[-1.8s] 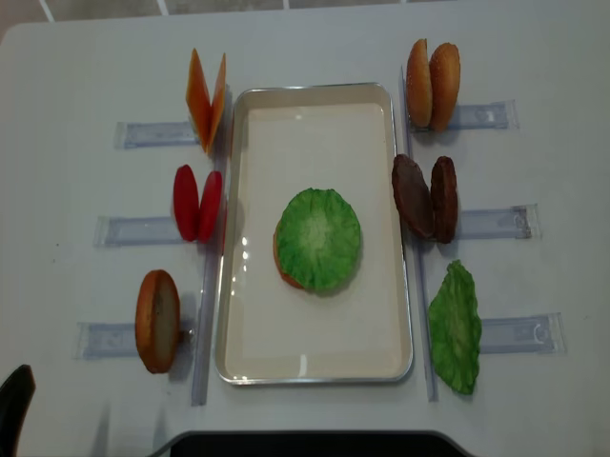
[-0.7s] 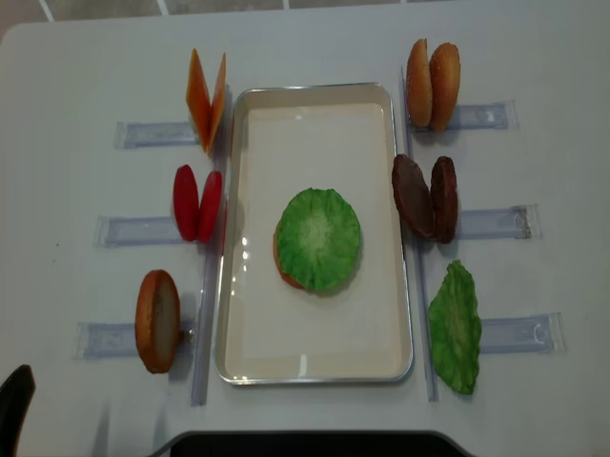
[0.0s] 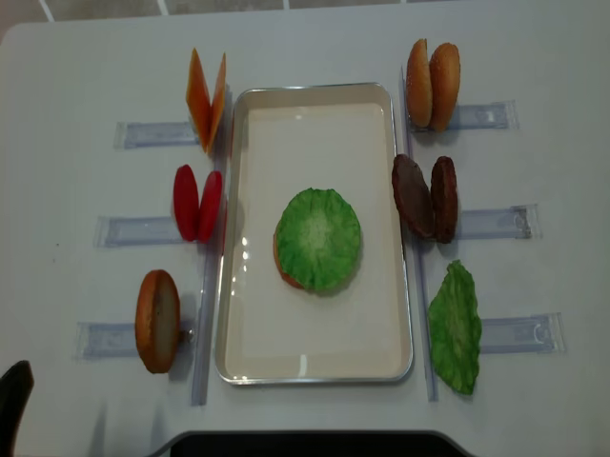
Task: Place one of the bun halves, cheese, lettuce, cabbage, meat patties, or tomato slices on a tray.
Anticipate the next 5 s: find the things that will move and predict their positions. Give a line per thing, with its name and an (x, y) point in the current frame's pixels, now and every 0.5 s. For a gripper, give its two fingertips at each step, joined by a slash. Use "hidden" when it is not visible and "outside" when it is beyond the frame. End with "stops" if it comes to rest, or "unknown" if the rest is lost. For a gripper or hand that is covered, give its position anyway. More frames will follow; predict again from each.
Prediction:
red tomato slice: (210, 207) (210, 207) (210, 207) (210, 207) (210, 207) (209, 206) (207, 206) (206, 206) (221, 184) (271, 170) (307, 186)
black robot gripper: (0, 364)/(27, 362) (24, 281)/(66, 279) (48, 199)/(106, 197) (90, 172)/(146, 165) (148, 169)/(205, 160) (182, 170)/(230, 162) (191, 186)/(223, 181) (201, 201)/(215, 199) (221, 184)/(228, 182) (270, 170)/(276, 167) (304, 188)/(310, 183)

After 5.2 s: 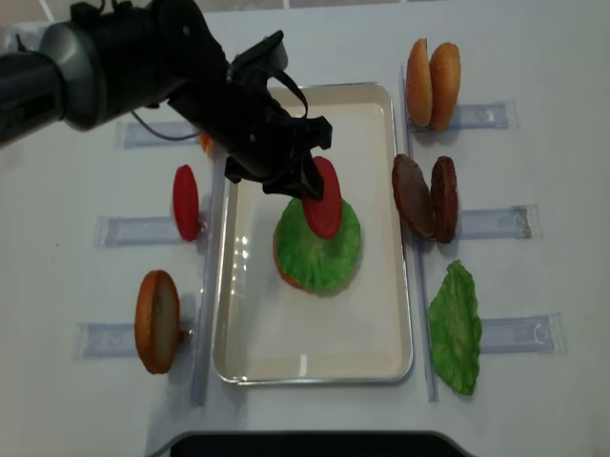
red tomato slice: (322, 197) (321, 205) (323, 210) (326, 215) (328, 218) (328, 220) (326, 222) (321, 225) (315, 231) (311, 234) (308, 237)
black robot gripper: (318, 199)/(324, 193) (318, 206)/(324, 201) (320, 212)/(325, 206) (322, 217)/(327, 211) (323, 220)/(329, 215) (323, 222)/(329, 216) (322, 223)/(327, 218) (318, 227)/(325, 222) (310, 234)/(318, 227) (267, 200)/(292, 195) (218, 158)/(262, 157)

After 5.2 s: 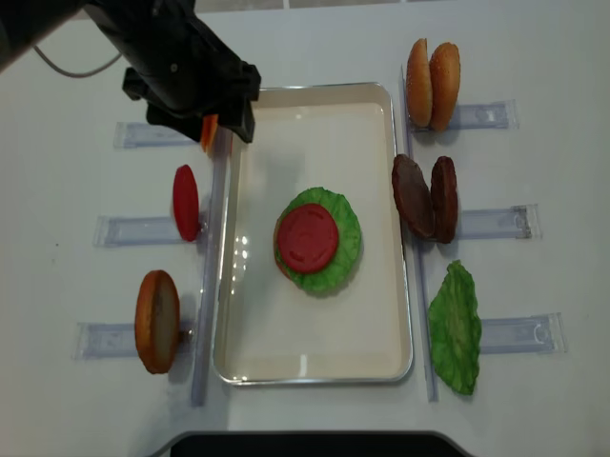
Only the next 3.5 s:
black robot gripper: (198, 141)/(250, 142) (116, 200)/(173, 200) (35, 260)/(96, 258) (0, 320)/(54, 318) (0, 347)/(39, 345) (0, 365)/(32, 364) (0, 370)/(32, 369) (0, 370)/(32, 369)

